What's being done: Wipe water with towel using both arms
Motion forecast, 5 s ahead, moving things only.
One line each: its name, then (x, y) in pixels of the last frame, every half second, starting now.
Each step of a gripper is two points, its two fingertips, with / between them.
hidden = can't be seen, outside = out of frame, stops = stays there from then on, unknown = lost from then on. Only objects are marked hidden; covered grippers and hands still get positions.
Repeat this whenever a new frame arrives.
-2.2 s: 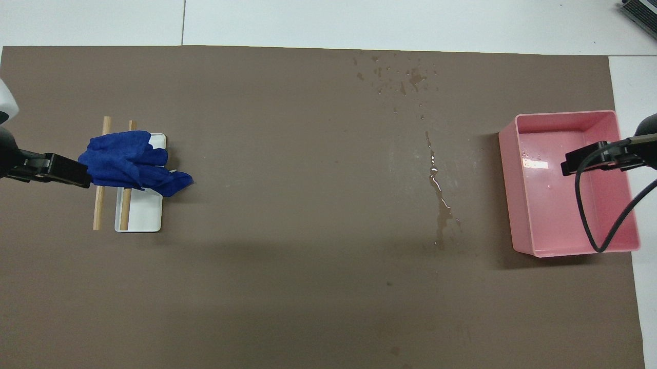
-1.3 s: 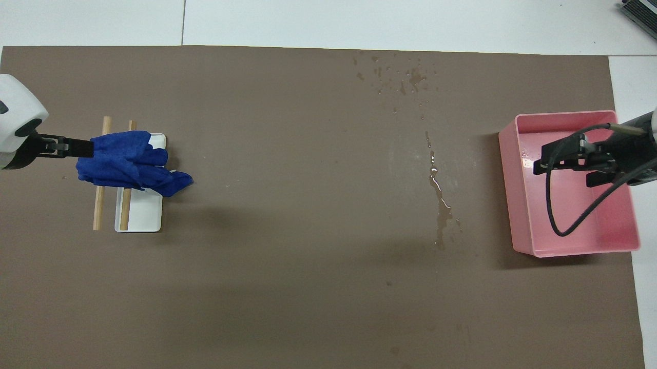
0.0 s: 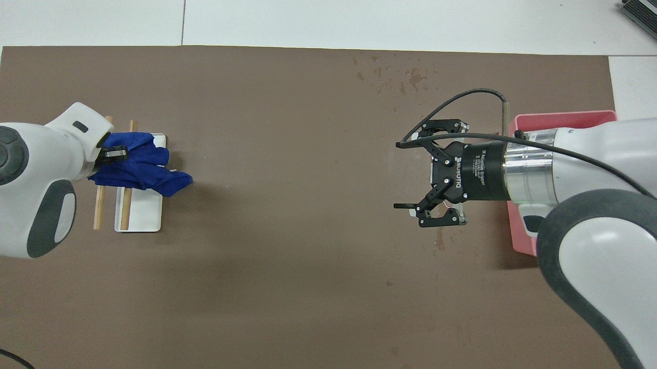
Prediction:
blue towel: (134, 163) (132, 161) (162, 159) (206, 159) (279, 190) (319, 199) (332, 200) (333, 197) (333, 196) (333, 197) (335, 209)
robot's left gripper: (108, 153)/(91, 156) (100, 152)/(90, 154) (116, 141)/(111, 146) (181, 145)/(180, 153) (260, 177)/(258, 185) (307, 191)/(306, 200) (318, 189)/(318, 198) (329, 189)/(329, 198) (328, 186)/(328, 195) (327, 184)/(327, 194) (309, 158)/(306, 206)
robot's right gripper: (391, 205)/(393, 151) (372, 200)/(376, 146) (328, 213)/(330, 160) (330, 211)/(332, 158) (330, 211)/(332, 158) (330, 211)/(332, 158) (331, 210)/(333, 157) (320, 215)/(321, 162) (316, 207)/(316, 172) (314, 198)/(314, 183) (318, 213)/(318, 212)

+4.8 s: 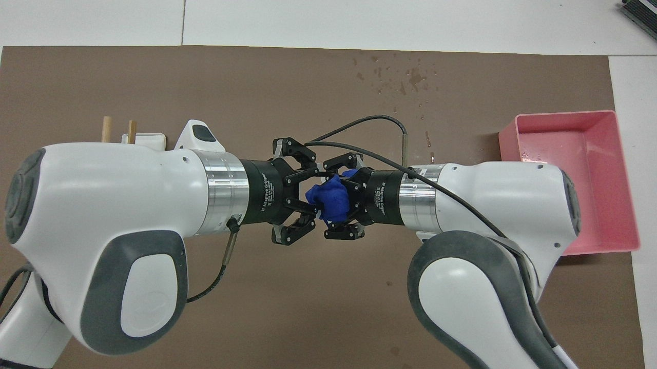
blue towel: (333, 199) (340, 219) (395, 239) (456, 235) (470, 251) (456, 248) (446, 242) (443, 224) (445, 206) (441, 183) (437, 153)
robot's left gripper: (326, 174)/(326, 200) (284, 140)/(273, 194) (213, 139)/(177, 174) (149, 176)/(91, 178) (94, 174)/(35, 176) (97, 177)/(40, 179) (89, 176)/(31, 179) (90, 177)/(32, 180) (88, 178)/(29, 180) stops
robot's right gripper: (312, 197)/(312, 192) (325, 222)/(325, 220) (378, 251)/(377, 250) (459, 247)/(458, 247) (462, 274)/(461, 274) (446, 268)/(446, 268) (433, 252)/(432, 251) (430, 232)/(429, 232) (432, 216)/(432, 216) (427, 185)/(426, 184) (424, 161)/(423, 161)

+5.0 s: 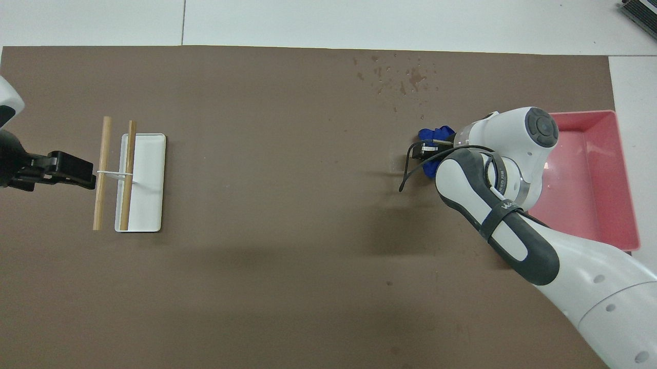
blue towel: (436, 151) (436, 138) (463, 135) (540, 149) (602, 155) (568, 162) (547, 187) (543, 193) stops
robot's right gripper: (424, 159)/(423, 159) (425, 147)/(424, 147) (452, 148)/(451, 148) (528, 165)/(527, 165) (591, 169)/(590, 170) (560, 175)/(556, 176) (610, 163)/(571, 173) outside/(621, 195) outside/(604, 210) outside/(601, 201) (645, 156)/(589, 169)

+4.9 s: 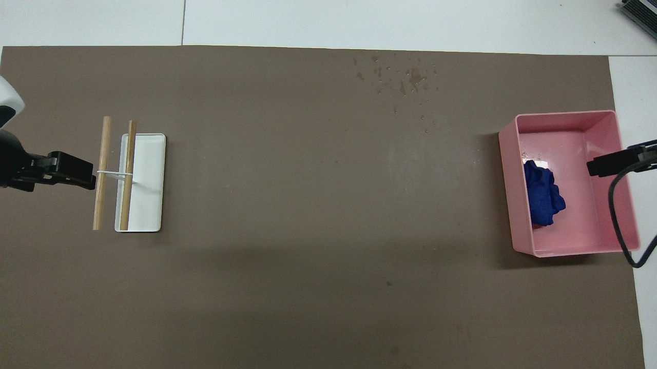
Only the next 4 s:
robot's right gripper: (651, 156)/(593, 169) (620, 164)/(563, 177) (619, 170)/(562, 183) (623, 174)/(567, 186) stops

